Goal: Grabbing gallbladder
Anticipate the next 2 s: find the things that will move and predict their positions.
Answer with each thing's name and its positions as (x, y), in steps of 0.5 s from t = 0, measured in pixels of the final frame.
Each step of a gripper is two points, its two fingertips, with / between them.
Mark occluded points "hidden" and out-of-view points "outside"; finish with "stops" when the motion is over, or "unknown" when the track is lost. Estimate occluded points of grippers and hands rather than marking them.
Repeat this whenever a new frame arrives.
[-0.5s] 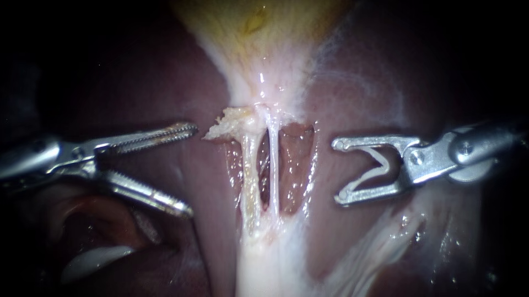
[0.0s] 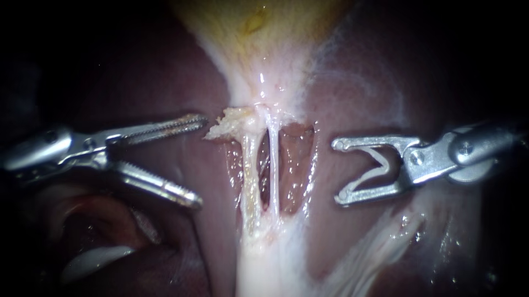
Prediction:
left gripper: (204, 121)/(200, 203) (225, 120)/(226, 171) (240, 121)/(245, 145) (231, 126)/(232, 137) (226, 130)/(225, 133)

